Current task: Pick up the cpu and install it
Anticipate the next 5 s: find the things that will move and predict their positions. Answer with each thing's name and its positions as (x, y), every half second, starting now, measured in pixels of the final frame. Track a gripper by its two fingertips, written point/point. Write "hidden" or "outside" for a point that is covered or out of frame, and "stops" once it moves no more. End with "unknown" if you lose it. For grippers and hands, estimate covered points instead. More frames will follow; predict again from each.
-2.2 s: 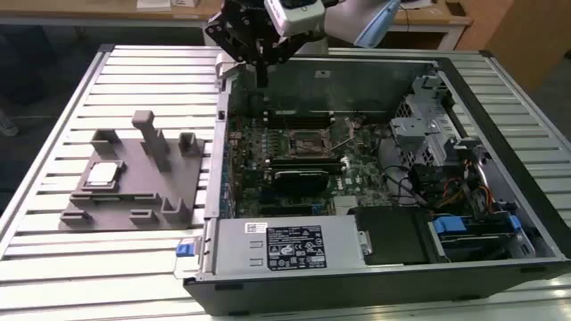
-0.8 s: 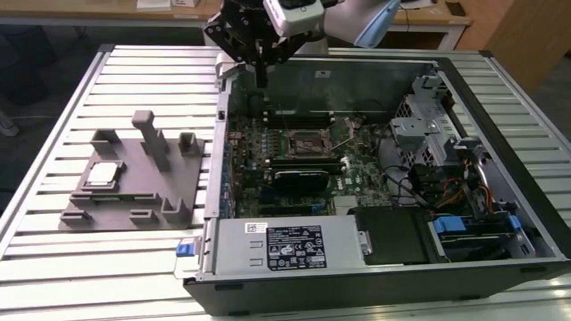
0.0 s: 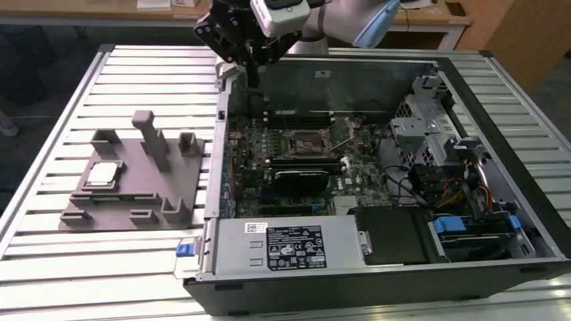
gripper: (255, 92)/(255, 92) (247, 92)/(247, 92) (240, 92)/(240, 92) (232, 92)/(232, 92) (226, 93)/(226, 93) (221, 93)/(221, 93) (217, 93)/(217, 93) (212, 94)/(211, 94) (205, 94)/(204, 94) (197, 95)/(197, 95) (189, 96)/(189, 96)

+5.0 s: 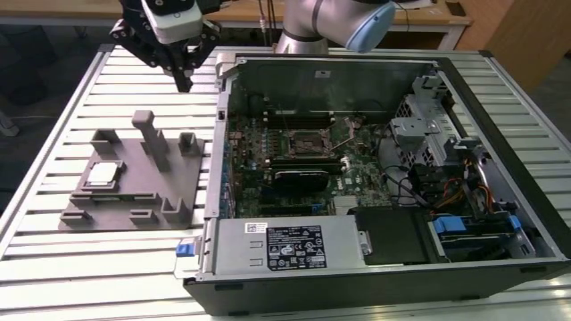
gripper: (189, 96)/(189, 96) (181, 96)/(180, 96) (173, 97)/(173, 97) (167, 98)/(166, 98) (162, 99)/(161, 99) (155, 100)/(155, 100) (150, 102)/(149, 102) (145, 104)/(144, 104) (139, 106)/(139, 106) (134, 108)/(133, 108) (127, 110)/(127, 110)

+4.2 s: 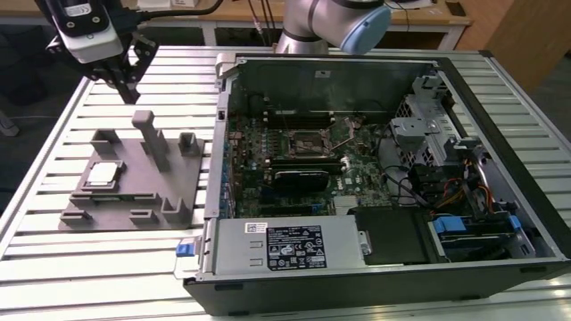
gripper: (137, 106)/(137, 106) (131, 108)/(131, 108) (125, 111)/(124, 111) (121, 113)/(121, 113) (118, 115)/(117, 115) (114, 117)/(113, 117) (111, 118)/(110, 118) (110, 121)/(109, 121) (108, 125)/(108, 125) (107, 128)/(107, 128) (107, 131)/(107, 131)

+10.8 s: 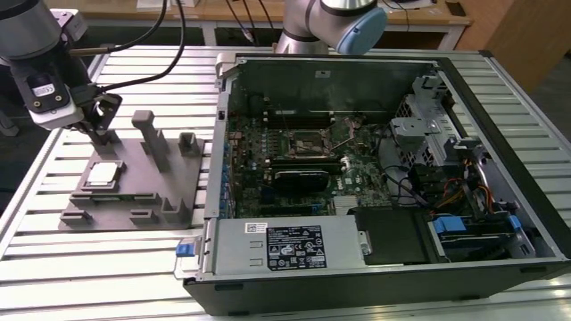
gripper: (107, 146)/(107, 146) (107, 148)/(107, 148) (107, 149)/(107, 149) (107, 151)/(107, 151) (107, 153)/(107, 153) (106, 154)/(105, 154) (105, 155)/(104, 155) (105, 157)/(104, 157) (104, 159)/(104, 159) stops

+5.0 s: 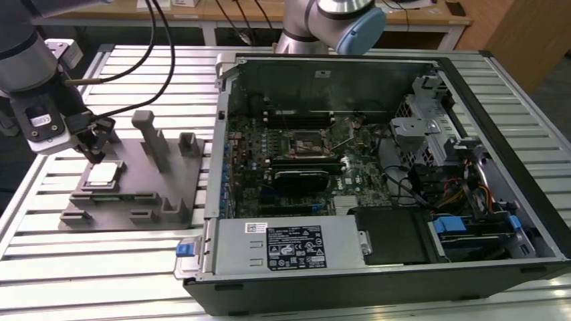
gripper: (102, 163)/(102, 163) (102, 165)/(102, 165) (102, 167)/(102, 167) (103, 170)/(103, 170) (104, 172)/(103, 172) (105, 175)/(104, 175) (105, 175)/(104, 175) (105, 175)/(104, 175) (109, 175)/(100, 175) (114, 175)/(95, 175) (118, 175)/(89, 174)

